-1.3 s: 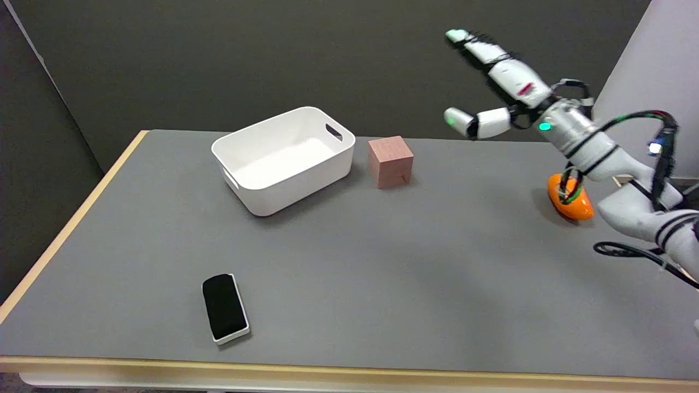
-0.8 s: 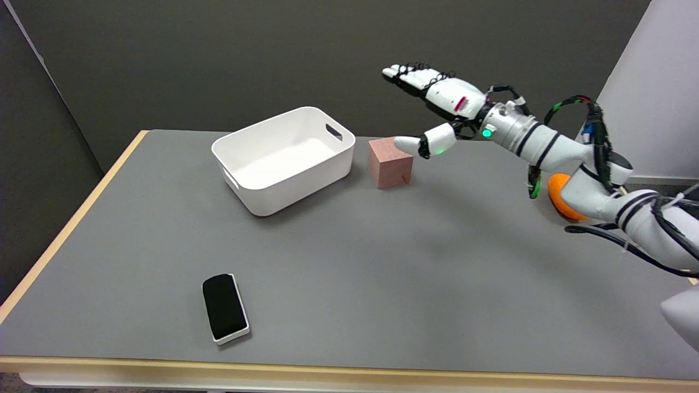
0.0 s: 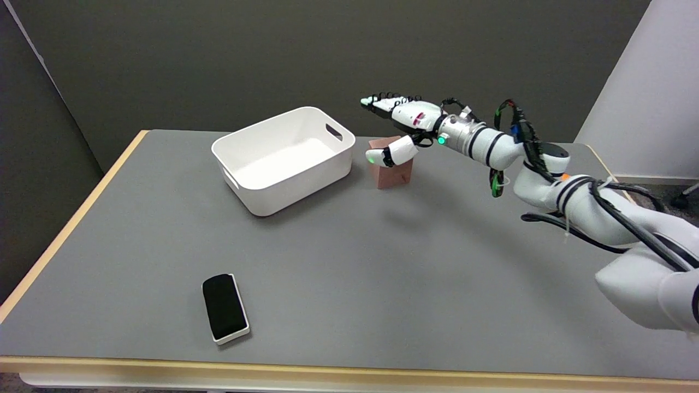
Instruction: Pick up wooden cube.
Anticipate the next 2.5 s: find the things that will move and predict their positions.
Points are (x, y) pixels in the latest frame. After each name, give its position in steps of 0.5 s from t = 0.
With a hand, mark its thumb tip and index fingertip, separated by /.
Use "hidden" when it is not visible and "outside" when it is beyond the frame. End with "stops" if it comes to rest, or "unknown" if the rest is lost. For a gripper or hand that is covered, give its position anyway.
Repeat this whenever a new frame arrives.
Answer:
white robot hand: (368, 155)/(363, 103) (371, 162)/(371, 114) (374, 167)/(375, 120) (390, 172)/(377, 128) (395, 179)/(382, 136) (394, 184)/(391, 141)

